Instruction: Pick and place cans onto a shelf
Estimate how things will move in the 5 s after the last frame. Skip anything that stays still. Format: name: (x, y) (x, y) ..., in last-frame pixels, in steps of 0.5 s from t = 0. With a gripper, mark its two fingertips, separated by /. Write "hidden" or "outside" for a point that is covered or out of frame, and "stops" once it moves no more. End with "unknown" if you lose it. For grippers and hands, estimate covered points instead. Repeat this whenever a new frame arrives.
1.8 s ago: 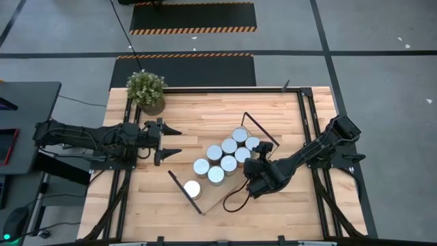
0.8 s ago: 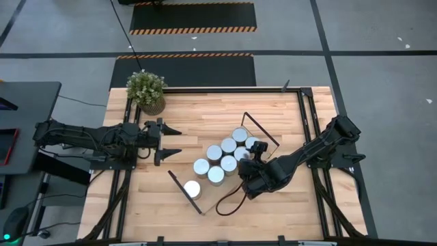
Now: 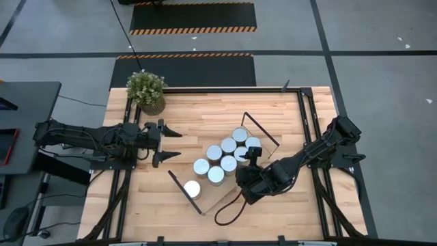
can with white lid: (193, 190) (193, 190) (193, 190) (193, 190) (193, 190) (193, 190) (193, 189) (195, 187) (196, 184) stops
robot's left gripper: (182, 136)/(181, 153) (185, 146)/(180, 164) (182, 165)/(172, 184) (162, 209)/(144, 226) (173, 221)/(159, 238) (188, 216)/(179, 232) (196, 221)/(187, 238) (199, 216)/(190, 234) (200, 211)/(193, 229) (202, 207)/(196, 226) (202, 206)/(196, 225)

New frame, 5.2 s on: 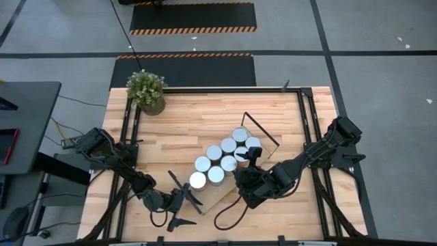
robot's left gripper: (202, 205)/(197, 224) (202, 207)/(196, 225) (203, 203)/(198, 221) (195, 209)/(189, 227) (185, 202)/(177, 222) (177, 204)/(165, 223) (175, 178)/(166, 198) (174, 148)/(171, 167) (168, 139)/(167, 157) (165, 131)/(167, 147) (169, 140)/(169, 157)
robot's right gripper: (233, 171)/(237, 154) (233, 171)/(237, 154) (233, 171)/(237, 154) (233, 172)/(237, 156) (237, 172)/(240, 155) (243, 173)/(246, 155) (252, 170)/(255, 152) (262, 157)/(265, 139) (274, 140)/(278, 124) (280, 133)/(284, 118) (276, 134)/(280, 120)

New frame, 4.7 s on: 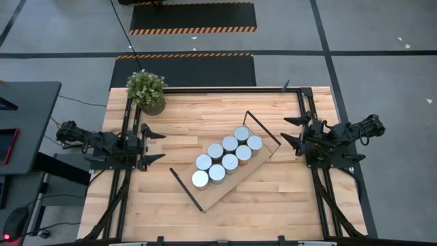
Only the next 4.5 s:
robot's right gripper: (280, 133)/(283, 118) (274, 134)/(279, 120) (275, 139)/(277, 124) (278, 132)/(281, 118) stops

